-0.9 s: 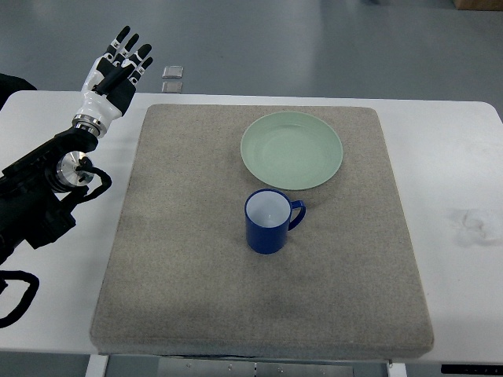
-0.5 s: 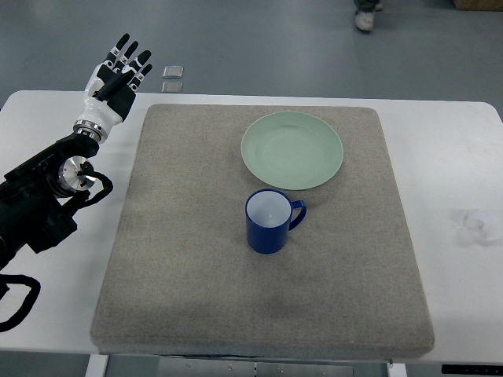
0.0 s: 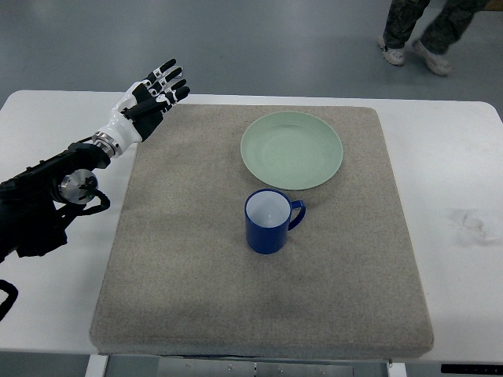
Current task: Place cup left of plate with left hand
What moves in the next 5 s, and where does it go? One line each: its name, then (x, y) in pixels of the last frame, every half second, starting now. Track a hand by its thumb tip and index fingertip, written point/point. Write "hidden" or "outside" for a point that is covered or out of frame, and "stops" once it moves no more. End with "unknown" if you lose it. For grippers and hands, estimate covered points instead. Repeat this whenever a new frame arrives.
blue mug: (270, 221) (270, 221) (270, 221) (270, 221) (270, 221) (271, 221) (273, 222) (274, 223) (274, 224) (274, 230) (274, 214)
black and white robot hand: (188, 90)/(174, 60) (187, 129)/(195, 83) (188, 171)/(208, 118) (192, 197)/(218, 143) (206, 216)/(237, 160) (230, 237)/(264, 181) (244, 243)/(279, 187) (251, 245)/(284, 189) (256, 245)/(289, 191) (263, 242)/(292, 203) (266, 221)/(292, 185)

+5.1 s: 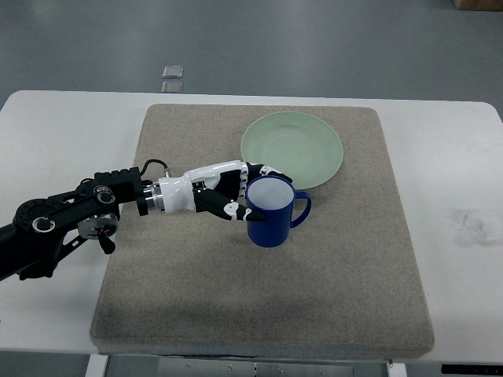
blue mug: (273, 210) (233, 169) (206, 153) (183, 144) (175, 139) (173, 134) stops
black and white robot hand: (266, 217)/(292, 181) (228, 175)/(246, 138) (204, 158)/(214, 122) (184, 148)/(187, 112) (178, 142)/(176, 107) (178, 139)/(172, 98) (163, 132)/(151, 84) (134, 100)/(115, 57) (135, 79)/(111, 45) (154, 83)/(133, 53) (159, 70)/(138, 39)

